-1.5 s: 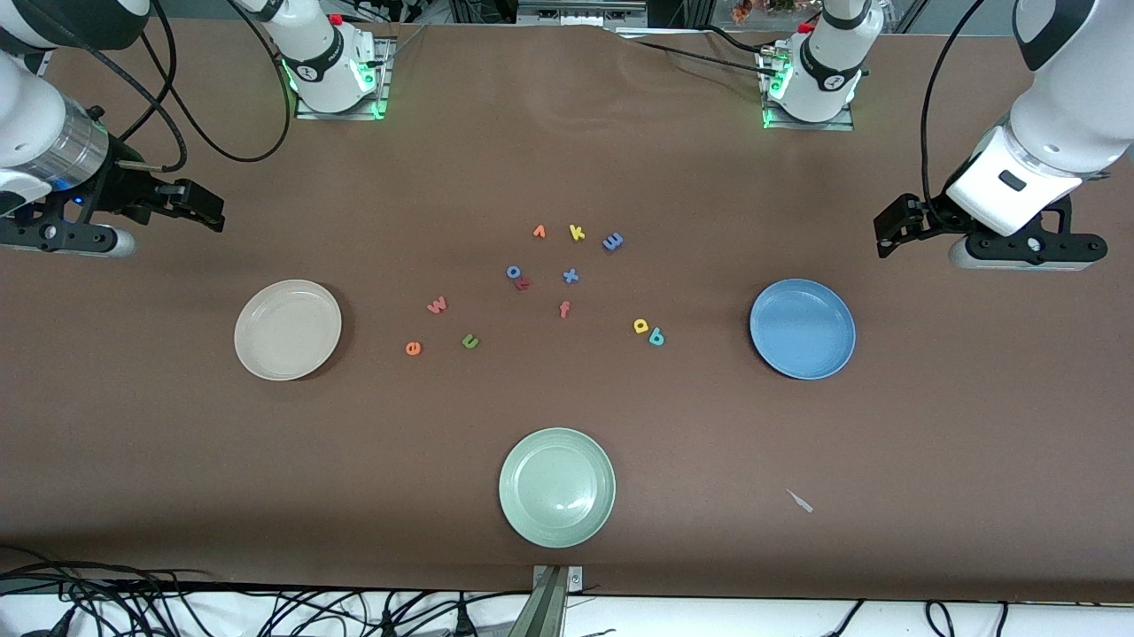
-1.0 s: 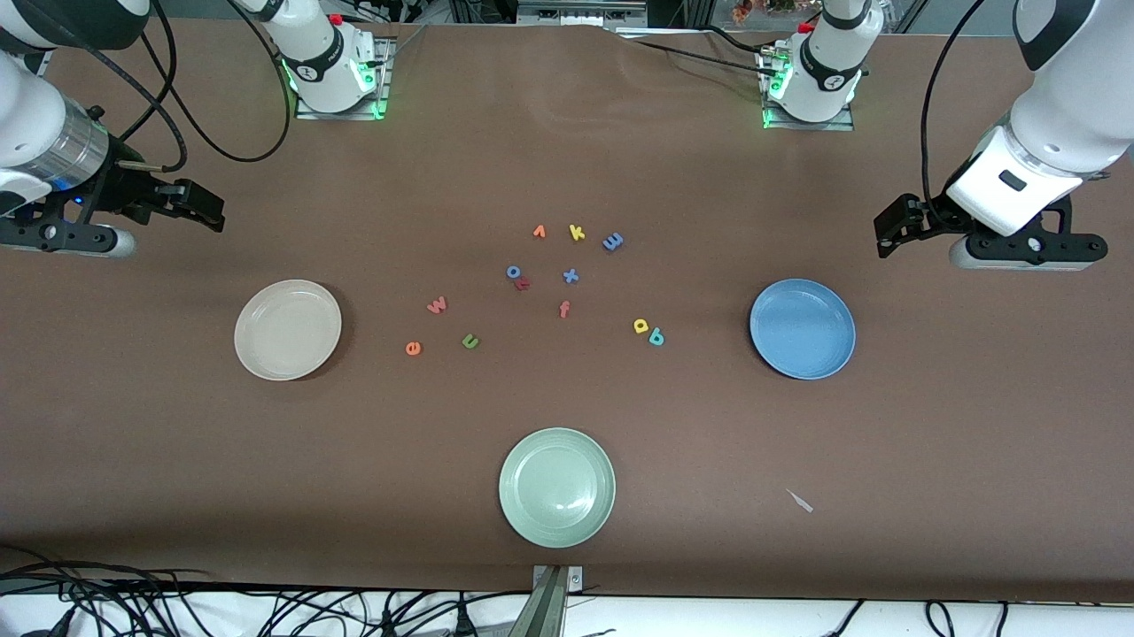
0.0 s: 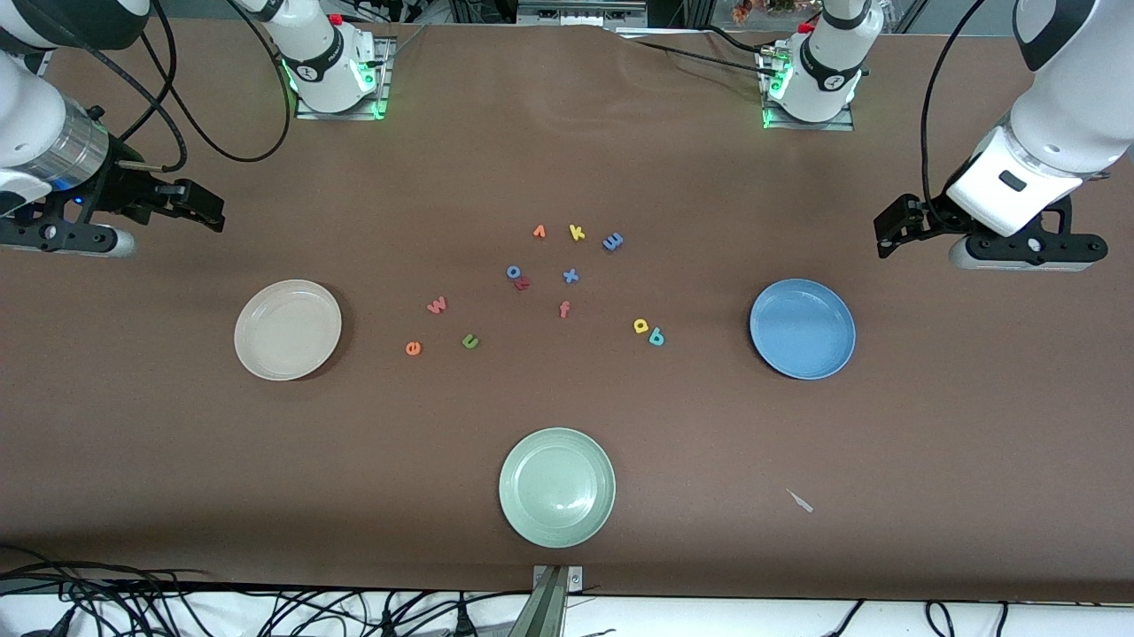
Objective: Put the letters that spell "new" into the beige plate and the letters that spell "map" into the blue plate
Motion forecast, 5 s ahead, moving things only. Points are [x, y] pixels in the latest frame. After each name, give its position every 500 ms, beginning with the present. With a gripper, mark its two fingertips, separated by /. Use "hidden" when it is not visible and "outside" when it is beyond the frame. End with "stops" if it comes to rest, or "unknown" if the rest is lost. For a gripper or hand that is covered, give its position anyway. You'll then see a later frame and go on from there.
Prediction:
robot's left gripper: [882, 251]/[952, 253] [880, 250]/[950, 252] [879, 250]/[949, 252] [876, 249]/[946, 251] [860, 243]/[931, 248] [742, 249]/[802, 265] [626, 251]/[675, 269] [600, 243]/[642, 261] [591, 219]/[628, 237] [597, 228]/[627, 244] [599, 237]/[617, 247]
robot's right gripper: [152, 220]/[219, 226] [152, 220]/[219, 226] [152, 220]/[219, 226] [152, 220]/[219, 226] [152, 220]/[219, 226] [153, 220]/[219, 226] [163, 225]/[228, 230] [217, 263]/[278, 265] [288, 302]/[345, 300] [354, 320]/[406, 326] [397, 311]/[439, 334]

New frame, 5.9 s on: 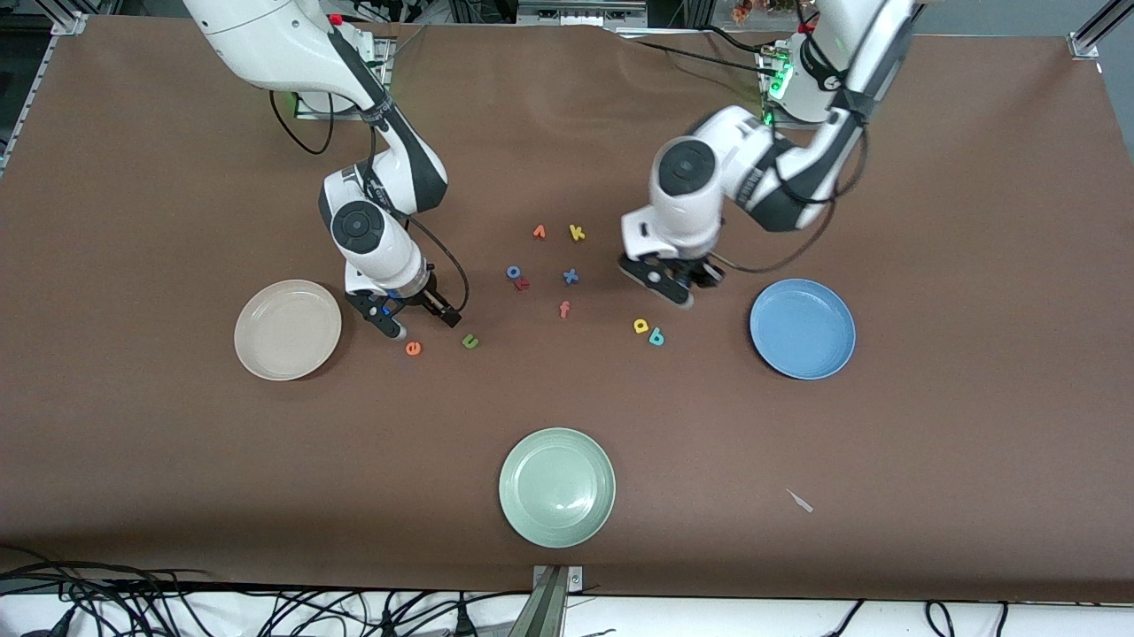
robot's left gripper: [677, 273]/[689, 281] [769, 307]/[780, 317] [778, 308]/[801, 329] [718, 295]/[760, 326] [666, 312]/[716, 323] [647, 327]/[695, 320] [616, 330]/[656, 312] [622, 326]/[648, 315] [633, 329]/[649, 322] [636, 329]/[648, 323] [665, 312]/[678, 307]
robot's right gripper: [420, 293]/[451, 320] [426, 295]/[450, 315] [430, 298]/[447, 313] [434, 303]/[443, 310] [434, 307]/[444, 315] [407, 313]/[418, 320] [328, 326]/[341, 330] [280, 328]/[294, 329] [279, 328]/[317, 332] [314, 334]/[361, 341] [346, 330]/[393, 338]

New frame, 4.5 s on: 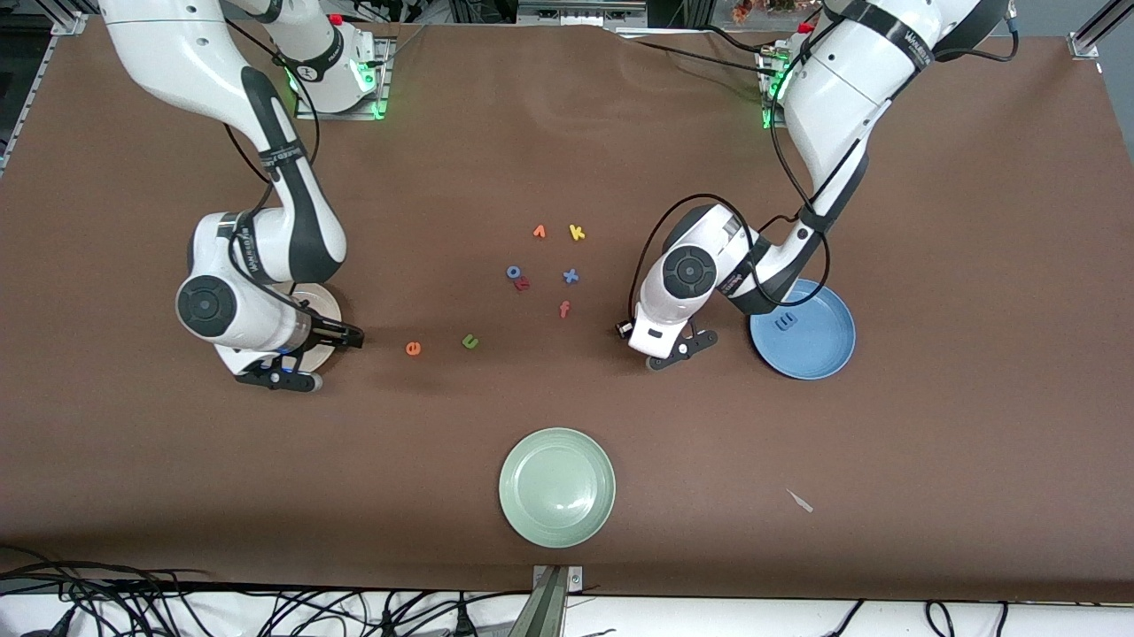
robot's left gripper: [636, 329]/[647, 324] [660, 314]/[673, 308] [747, 316]/[762, 316] [791, 311]/[806, 312] [809, 314]/[823, 317] [802, 315]/[821, 320] [786, 312]/[832, 326] [758, 321]/[805, 339] [689, 328]/[735, 353] [663, 354]/[706, 378] [649, 345]/[690, 368]
robot's right gripper: [309, 334]/[356, 341] [344, 329]/[390, 338] [367, 337]/[414, 343] [380, 348]/[426, 352] [392, 349]/[429, 352] [402, 349]/[429, 352] [407, 350]/[424, 352] [410, 350]/[423, 352] [371, 346]/[385, 346] [313, 334]/[328, 333] [295, 330]/[325, 329]

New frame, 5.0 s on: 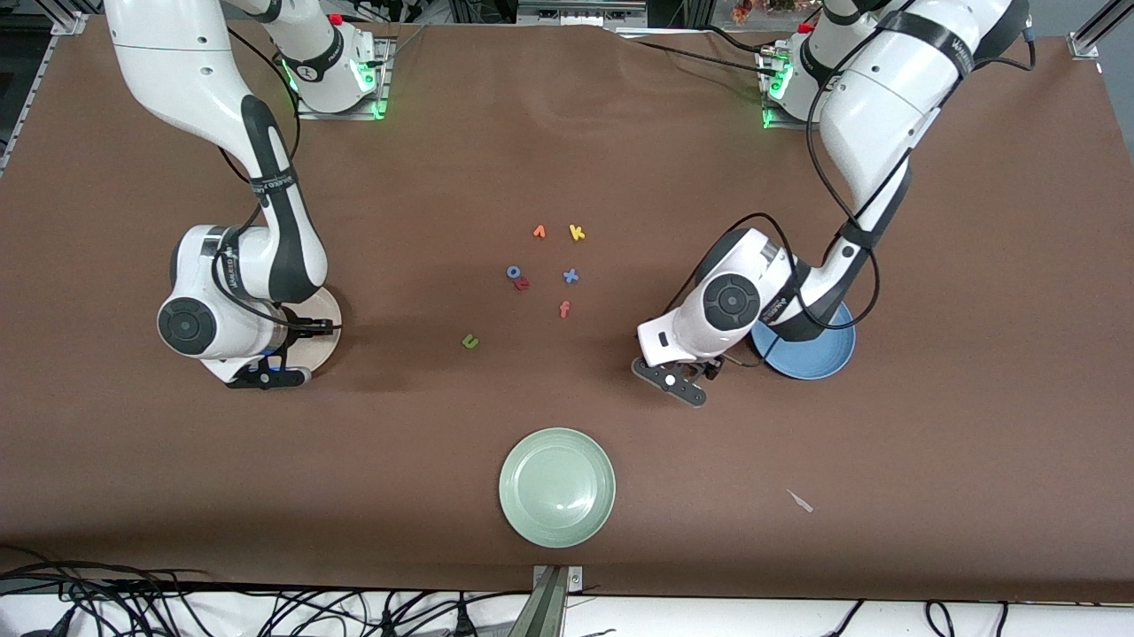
robot's left gripper: [649, 345]/[691, 368] [631, 331]/[671, 352] [637, 329]/[672, 347] [650, 332]/[664, 339] [671, 333]/[683, 339] [796, 315]/[810, 324] [842, 328]/[854, 336] [818, 322]/[836, 334] [815, 328]/[855, 354] [802, 319]/[850, 344] [868, 322]/[932, 345]
robot's right gripper: [295, 329]/[324, 329] [328, 333]/[375, 340] [379, 330]/[423, 346] [418, 329]/[459, 348] [440, 329]/[480, 350] [450, 328]/[486, 349] [462, 335]/[481, 347] [466, 338]/[477, 344] [431, 338]/[443, 342] [364, 326]/[377, 329] [325, 322]/[339, 325]

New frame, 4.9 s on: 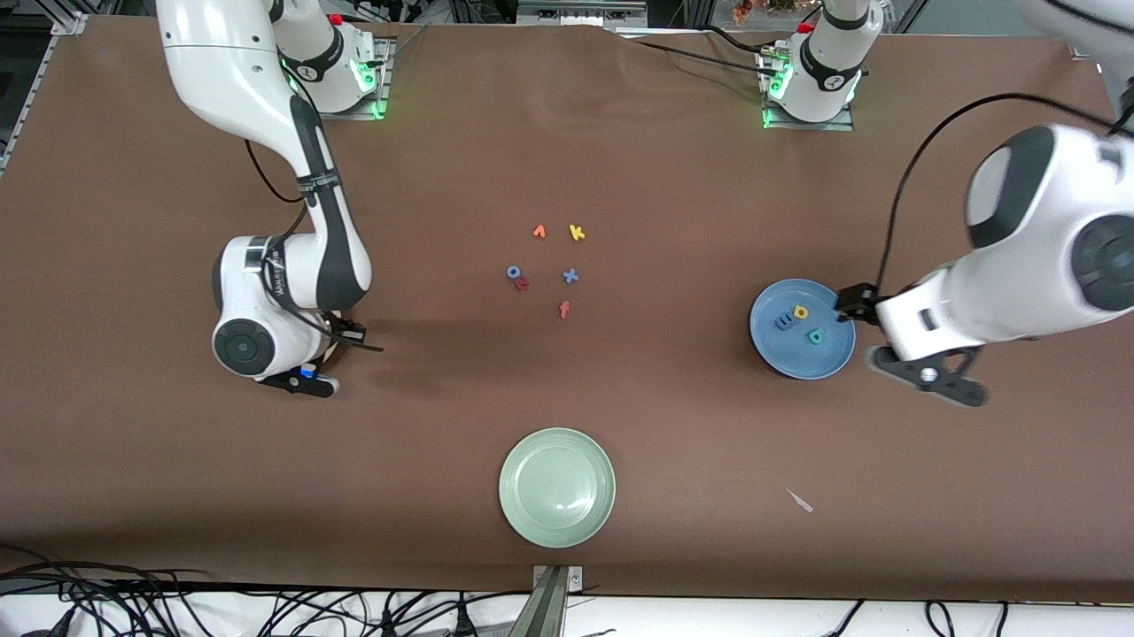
robot's left gripper: [846, 316]/[906, 341] [899, 291]/[972, 305] [904, 234]/[979, 243] [898, 232]/[969, 238] stops
robot's right gripper: [334, 321]/[347, 324] [304, 323]/[319, 326] [295, 325]/[341, 332] [315, 316]/[366, 320] [320, 305]/[373, 308] [319, 298]/[374, 299] [272, 268]/[329, 268] [200, 225]/[264, 226] [161, 203]/[229, 203] [153, 210]/[220, 210] [157, 218]/[224, 218]

